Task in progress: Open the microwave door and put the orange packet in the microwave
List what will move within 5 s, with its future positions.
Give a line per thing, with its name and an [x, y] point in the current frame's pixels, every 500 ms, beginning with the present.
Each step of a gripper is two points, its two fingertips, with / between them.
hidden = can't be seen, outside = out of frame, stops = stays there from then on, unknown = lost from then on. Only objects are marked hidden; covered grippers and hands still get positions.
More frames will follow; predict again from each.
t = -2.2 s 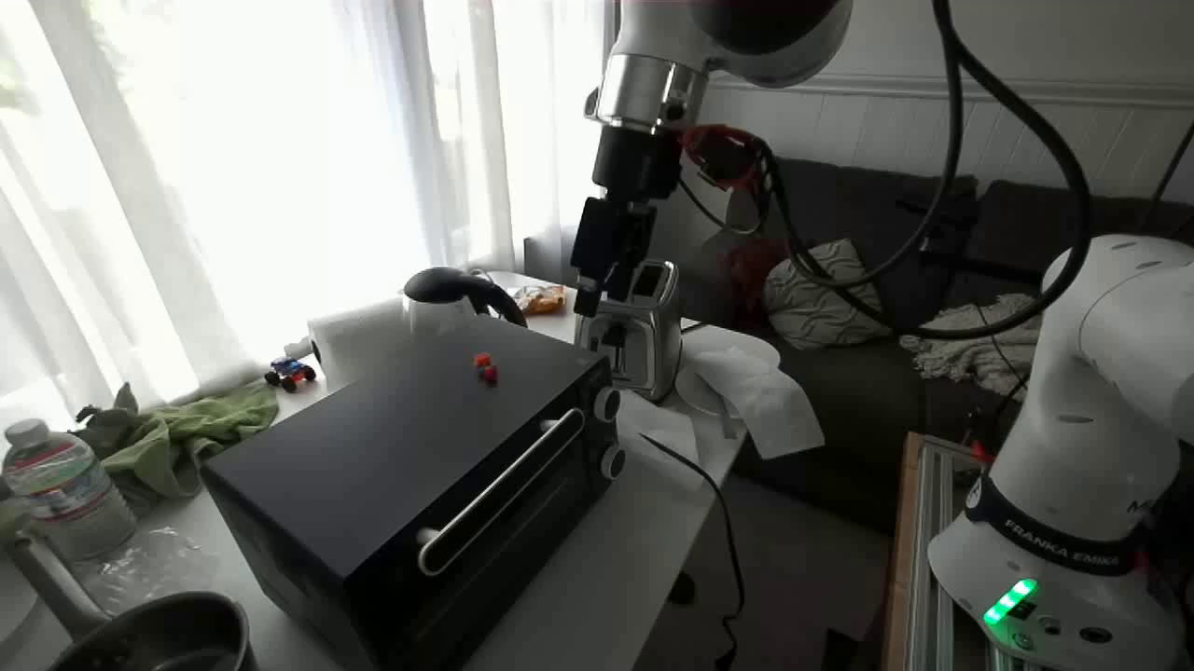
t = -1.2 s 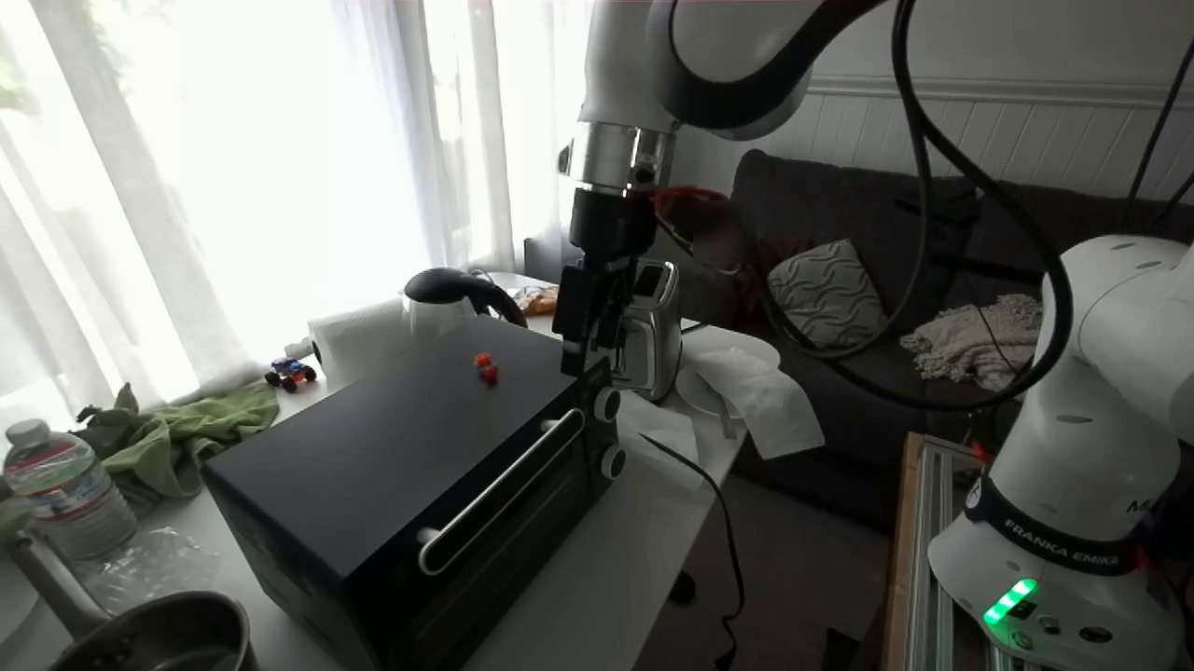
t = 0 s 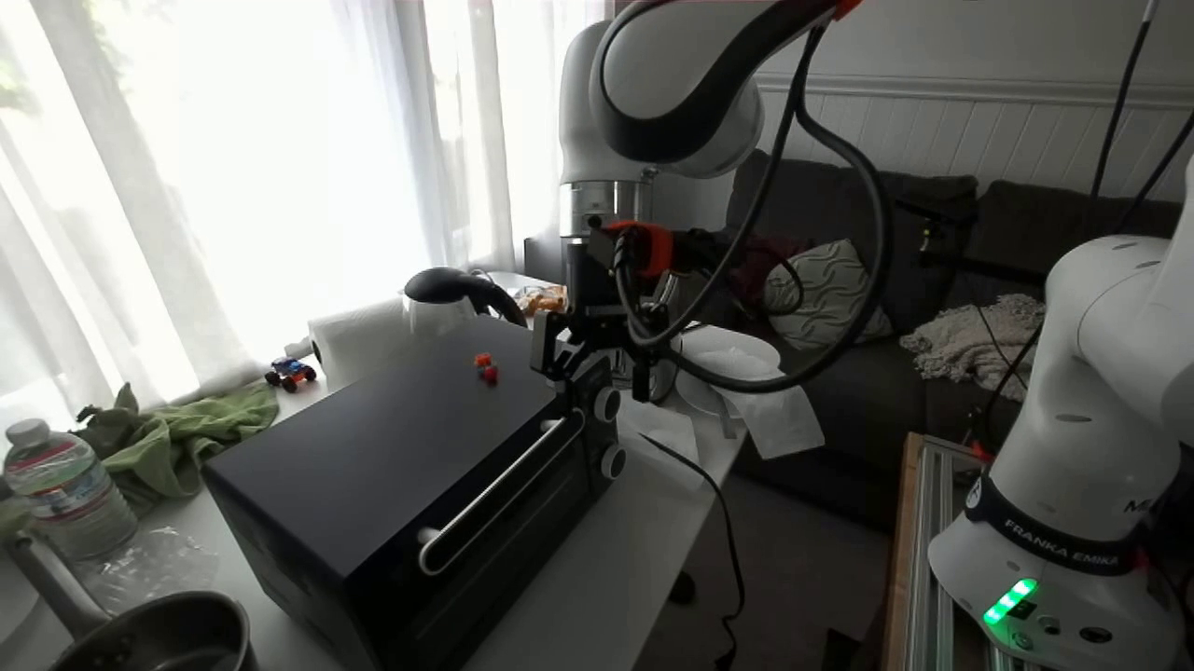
oven door with white handle: [506, 535] [506, 536] [514, 542] [531, 556] [554, 573] [582, 601] [597, 620] stops
gripper: [639, 399]/[570, 414] [633, 404]/[561, 415] [645, 412]/[571, 426] [673, 417]/[605, 444] [690, 443]/[627, 481] [714, 469]/[660, 518] [722, 470]/[685, 522] [677, 474]/[644, 519] [603, 518]/[559, 561] [590, 525]/[543, 569] [583, 583]/[510, 646]

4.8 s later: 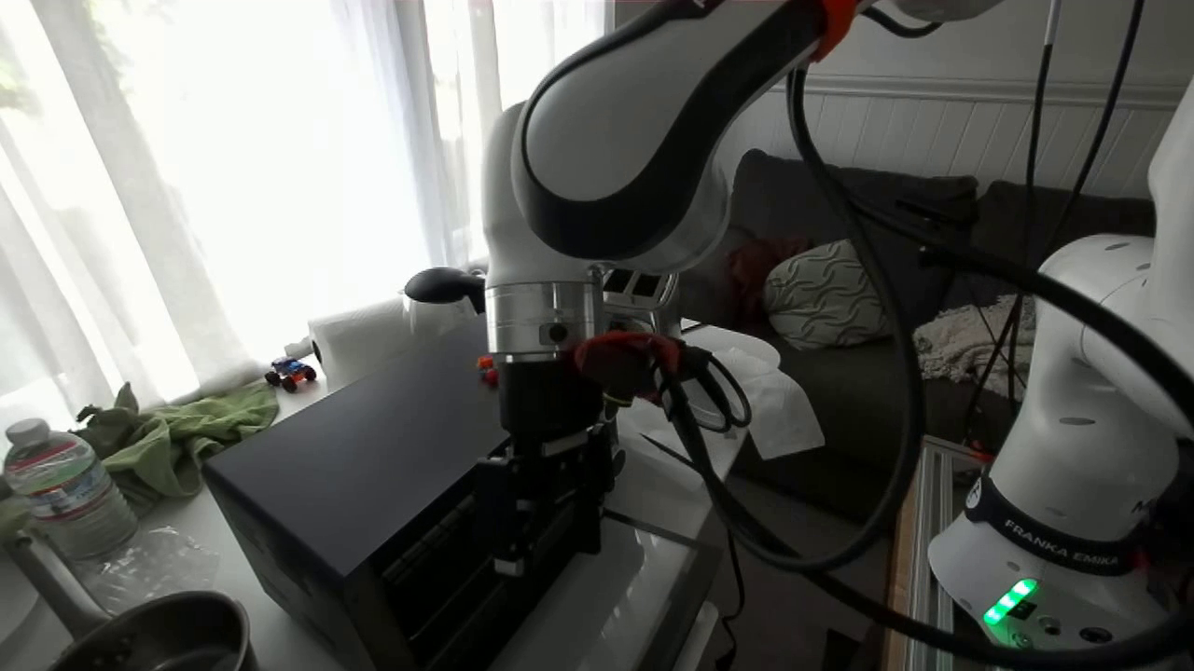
gripper: [588, 550]/[528, 601] [548, 644]/outside outside outside outside outside outside outside outside outside outside

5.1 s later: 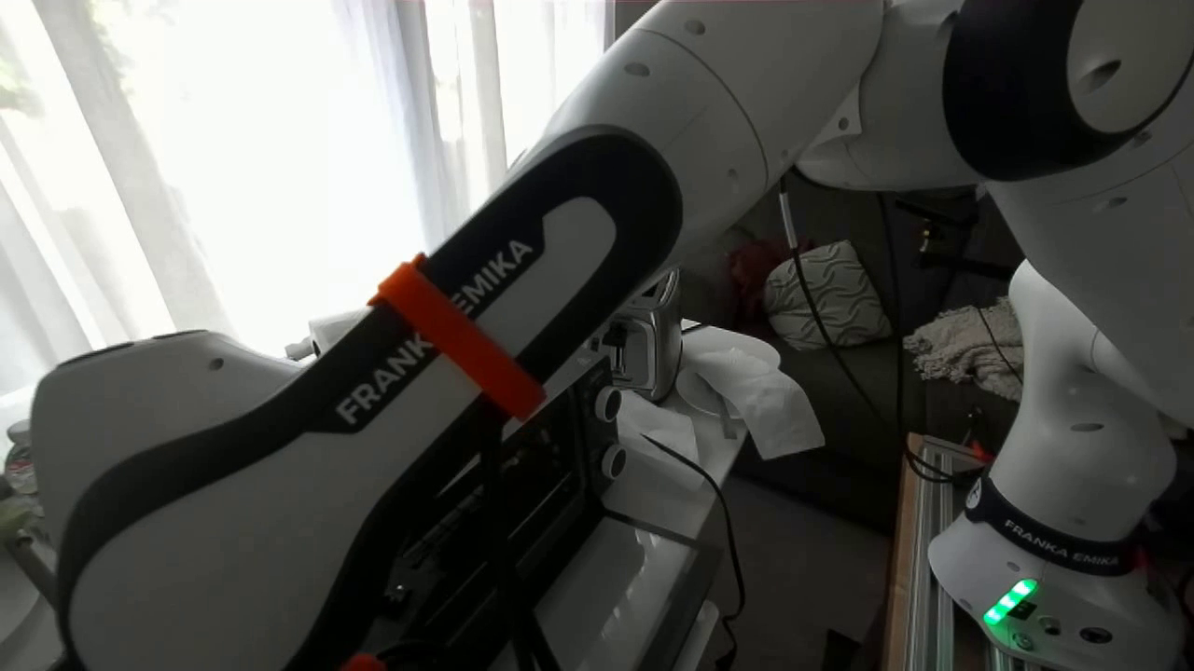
orange packet: hidden hidden hidden hidden hidden hidden [613, 663] [576, 645] [528, 621] [523, 594] [513, 576]
gripper: outside outside outside outside outside outside outside [586, 617]/[586, 618] [537, 567]/[536, 568] [540, 538]/[540, 538] [538, 524]/[537, 524]

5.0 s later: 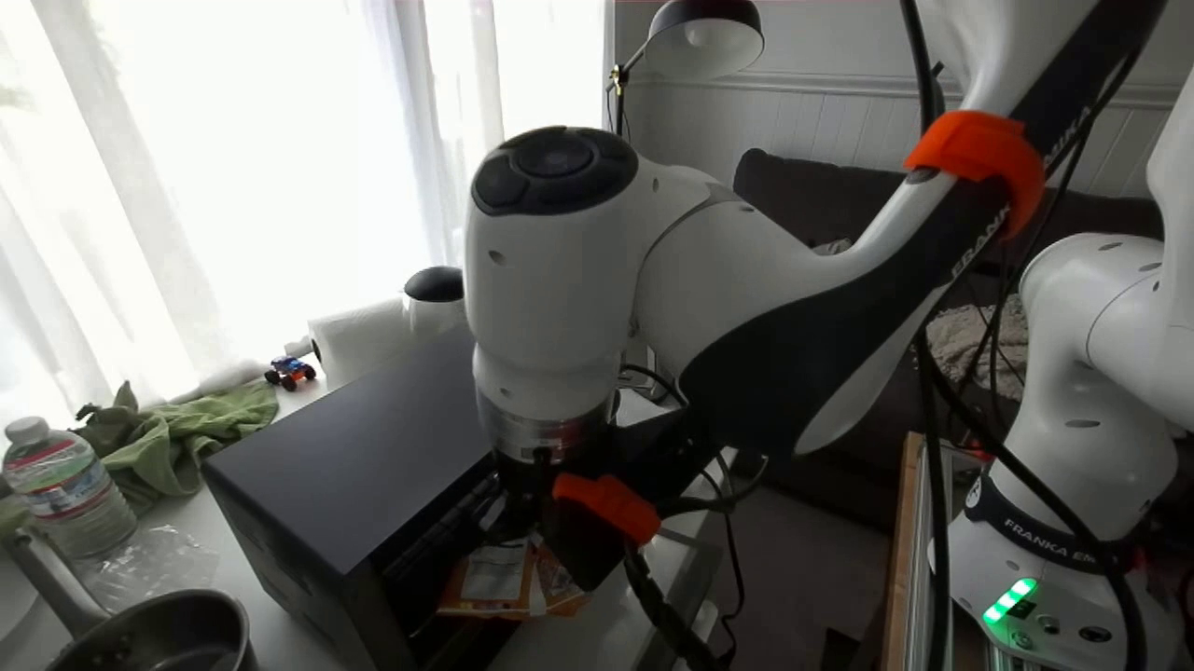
orange packet: [513, 576] [502, 562] [498, 542] [493, 521] [495, 516] [498, 516] [495, 518] [493, 516] stops
gripper: [538, 524]/[537, 524] [531, 514]/[530, 515] [527, 497]/[526, 497] [517, 475]/[515, 476] [539, 467]/[500, 493] [566, 452]/[497, 498] [570, 476]/[537, 501] [559, 513]/[559, 513] [560, 508]/[559, 508] [537, 518]/[537, 518] [516, 503]/[515, 503]

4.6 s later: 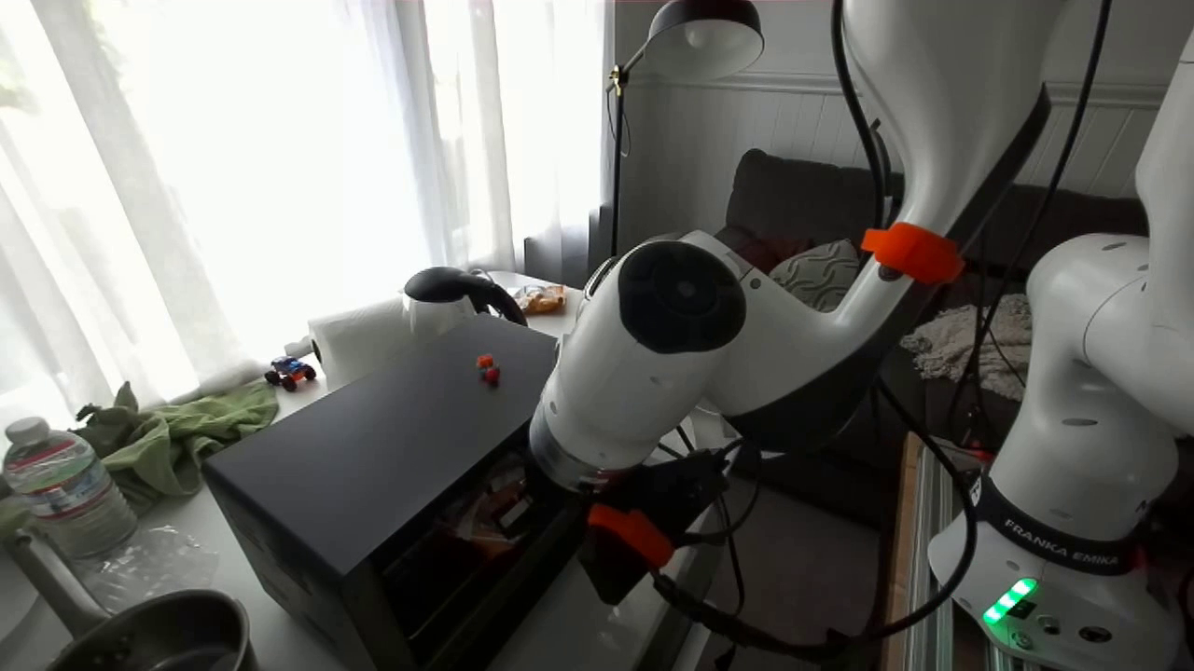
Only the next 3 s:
gripper: [532, 516]/[531, 517] [514, 502]/[513, 502] [527, 523]/[522, 527] [575, 507]/[543, 544] [600, 476]/[556, 538] [615, 437]/[569, 493] [643, 399]/[599, 449]

